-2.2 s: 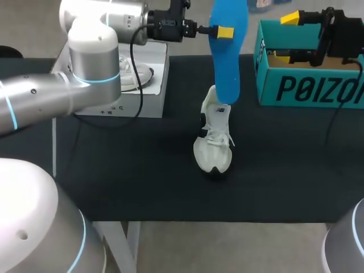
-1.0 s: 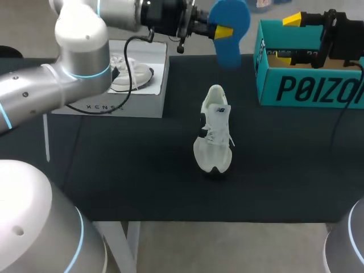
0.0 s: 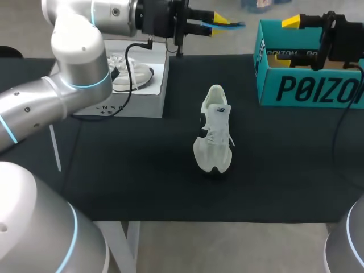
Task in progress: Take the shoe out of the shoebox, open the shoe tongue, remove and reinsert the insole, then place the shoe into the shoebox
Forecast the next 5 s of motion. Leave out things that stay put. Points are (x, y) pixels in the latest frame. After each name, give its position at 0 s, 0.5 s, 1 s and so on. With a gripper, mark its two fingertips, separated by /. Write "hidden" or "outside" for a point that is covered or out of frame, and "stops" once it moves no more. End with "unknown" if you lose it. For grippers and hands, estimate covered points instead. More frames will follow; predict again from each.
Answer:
blue and black insole: (224, 26) (223, 22) (221, 18) (230, 22) (245, 25) (254, 25) (256, 25) (257, 25) (253, 23) (249, 22) (245, 20)
robot's left gripper: (229, 27)/(228, 29) (228, 27)/(228, 29) (226, 16)/(225, 17) (231, 32)/(231, 34) (251, 34)/(251, 35) (260, 35)/(259, 36) (259, 34)/(258, 38) (243, 27)/(237, 54) (203, 34)/(194, 67) (165, 54)/(151, 83) (124, 42)/(111, 71)
robot's right gripper: (281, 26)/(276, 55) (283, 27)/(277, 56) (285, 28)/(279, 57) (279, 18)/(272, 48) (268, 26)/(265, 45) (262, 35)/(261, 40) (262, 36)/(261, 38) (265, 36)/(264, 37) (261, 31)/(260, 32) (253, 34)/(253, 35) (249, 31)/(249, 32)

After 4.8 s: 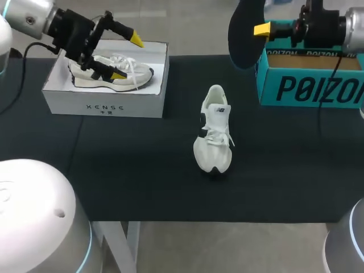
blue and black insole: (248, 20) (240, 19) (240, 20) (239, 20) (233, 17) (229, 23) (226, 33) (224, 46) (222, 63) (219, 78) (219, 84)
robot's left gripper: (141, 47)/(126, 75) (121, 42)/(108, 72) (126, 37)/(115, 67) stops
robot's right gripper: (254, 31)/(254, 32) (246, 30)/(246, 31) (246, 31)/(246, 32) (246, 31)/(246, 32) (239, 27)/(240, 27) (233, 35)/(234, 35) (231, 50)/(231, 50) (232, 59)/(232, 59) (226, 75)/(227, 75) (222, 89)/(223, 89) (223, 97)/(223, 97)

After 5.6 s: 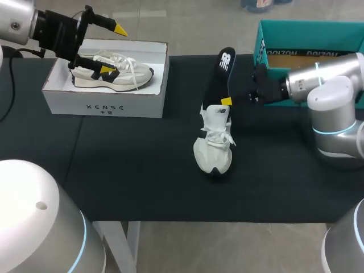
blue and black insole: (218, 93) (218, 93) (218, 94) (221, 90) (223, 86) (223, 81) (223, 76) (221, 84) (220, 94) (218, 103) (217, 103)
robot's right gripper: (222, 103)/(222, 103) (222, 109)/(224, 108) (223, 102)/(223, 102) (225, 102)/(225, 102) (226, 95)/(227, 95) (227, 90)/(227, 89) (226, 85)/(226, 85) (222, 95)/(223, 94) (224, 107)/(224, 107) (221, 116)/(222, 116) (222, 103)/(224, 102)

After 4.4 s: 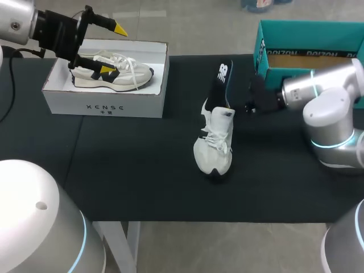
blue and black insole: (218, 103) (217, 102) (216, 107) (217, 113) (215, 113) (214, 121) (214, 123) (214, 125) (214, 128) (214, 131) (214, 133)
robot's right gripper: (221, 116)/(221, 116) (221, 105)/(224, 104) (221, 111)/(221, 110) (220, 113)/(222, 112) (221, 100)/(221, 99) (219, 113)/(219, 113) (220, 105)/(222, 104) (220, 102)/(221, 102) (217, 115)/(218, 115) (218, 101)/(220, 101) (217, 106)/(217, 106)

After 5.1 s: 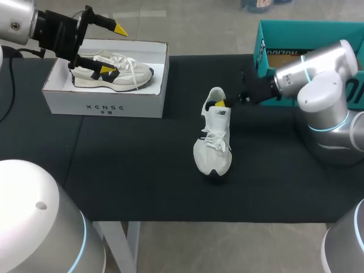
robot's right gripper: (216, 108)/(217, 108) (215, 106)/(219, 105) (214, 101)/(224, 98) (216, 99)/(227, 98) (222, 94)/(224, 94) (222, 93)/(222, 93) (222, 94)/(222, 94) (220, 102)/(220, 102) (223, 105)/(223, 105) (222, 114)/(222, 114) (219, 116)/(219, 116)

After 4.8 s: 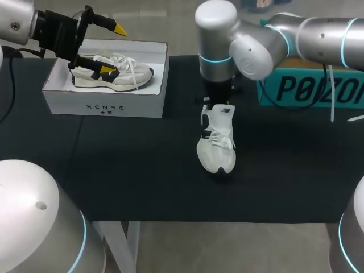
robot's right gripper: (219, 117)/(220, 117) (222, 110)/(222, 110) (223, 118)/(223, 118) (222, 117)/(222, 117) (219, 119)/(225, 118) (209, 120)/(234, 116) (208, 120)/(235, 116) (206, 125)/(233, 121) (215, 126)/(224, 125) (211, 106)/(211, 106) (212, 102)/(212, 102)

